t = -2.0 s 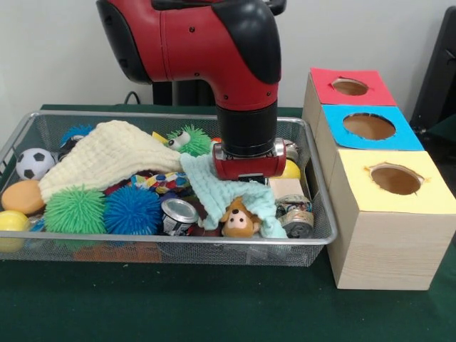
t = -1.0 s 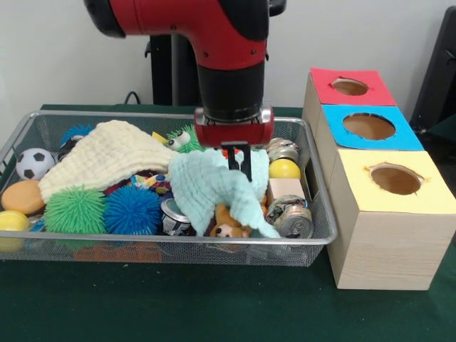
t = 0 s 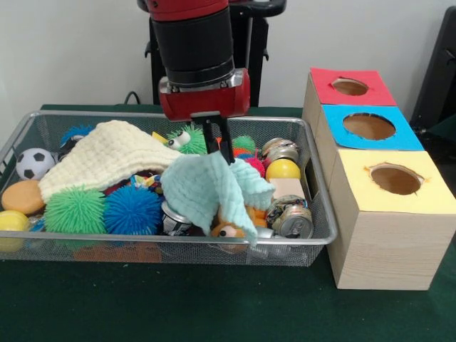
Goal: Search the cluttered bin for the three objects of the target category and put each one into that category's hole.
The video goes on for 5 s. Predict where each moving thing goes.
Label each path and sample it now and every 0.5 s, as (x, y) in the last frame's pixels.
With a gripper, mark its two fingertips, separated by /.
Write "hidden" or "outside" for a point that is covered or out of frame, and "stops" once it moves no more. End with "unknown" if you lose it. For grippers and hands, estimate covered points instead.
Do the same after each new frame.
mint green cloth: (213, 190) (209, 191) (206, 190) (190, 172) (165, 119) (165, 71) (179, 68) (189, 88) (184, 99) (170, 100) (151, 150)
gripper: (218, 165)/(218, 165) (206, 170)/(206, 170) (197, 163)/(197, 163) (188, 156)/(188, 156) (167, 53)/(167, 53) outside (181, 1)/(181, 1) (192, 30)/(192, 30) (189, 40)/(189, 40) (171, 43)/(171, 43) (161, 56)/(148, 58)

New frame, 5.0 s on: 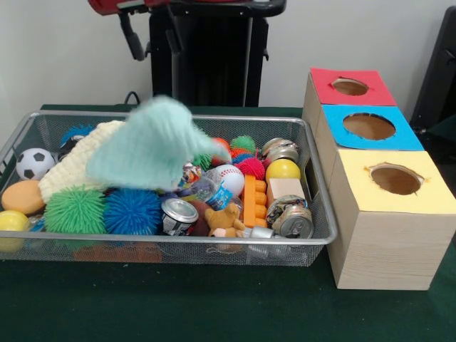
mint green cloth: (151, 150) (157, 165) stops
gripper: (160, 56)/(151, 58) (166, 53)/(137, 58) (187, 53)/(156, 58) (266, 67)/(236, 73) (309, 78)/(281, 84) (317, 70)/(289, 75) (295, 54)/(267, 58) (283, 71)/(254, 75) (281, 106)/(250, 110) (303, 150)/(269, 154) (322, 176)/(285, 181)

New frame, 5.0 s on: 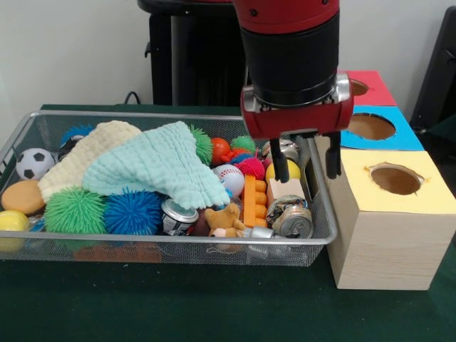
gripper: (321, 179)/(284, 183) (281, 208)/(244, 210) (230, 226)/(193, 225) (202, 222)/(166, 221) (212, 199)/(178, 198) (222, 192)/(189, 192) (223, 187)/(190, 187) (227, 183)/(195, 183) (226, 178)/(197, 179) (229, 199)/(201, 200) (247, 228)/(220, 230)

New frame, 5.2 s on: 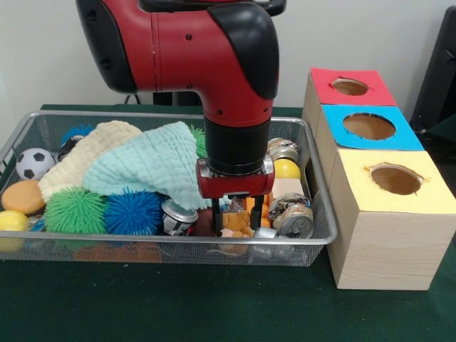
small brown plush bear: (234, 232) (233, 231) (233, 233) (233, 235) (234, 232) (238, 214) (248, 175) (263, 142) (302, 123) (353, 112) (369, 109)
gripper: (246, 229)/(220, 231) (246, 229)/(218, 231) (240, 243)/(213, 244) (234, 248)/(221, 249) (231, 248)/(222, 248) (236, 226)/(227, 227) (248, 187)/(238, 187) (259, 155)/(248, 154) (305, 136)/(294, 136) (354, 128)/(344, 128) (373, 123)/(363, 123)

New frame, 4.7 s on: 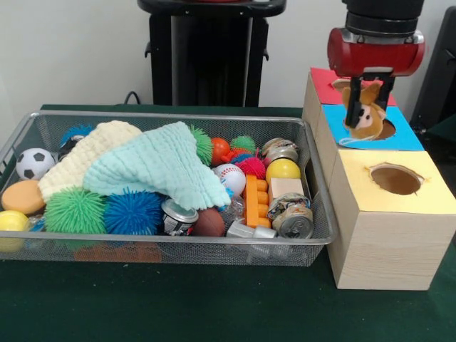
small brown plush bear: (365, 112) (372, 108) (352, 94) (333, 81) (354, 78) (375, 75) (363, 68) (354, 63) (352, 72) (351, 78) (351, 78)
gripper: (365, 126)/(355, 126) (372, 122)/(362, 122) (350, 108)/(341, 107) (332, 93)/(323, 93) (355, 89)/(348, 89) (374, 84)/(367, 84) (360, 78)/(353, 78) (351, 71)/(344, 72) (358, 69)/(337, 70) stops

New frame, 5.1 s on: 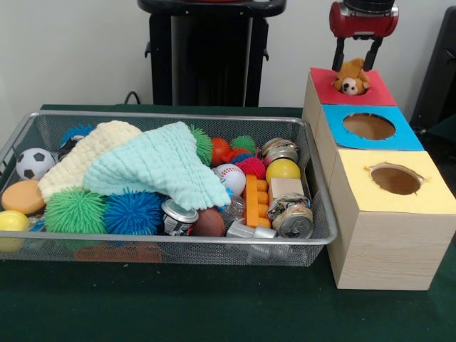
gripper: (358, 69)/(337, 70) (355, 70)/(333, 71) (347, 69)/(338, 70) (343, 68)/(343, 68) (342, 69)/(336, 69) (350, 69)/(327, 69) (352, 66)/(329, 66) (359, 49)/(335, 49) (346, 59)/(322, 59) (319, 81)/(294, 80) (303, 92)/(276, 90)

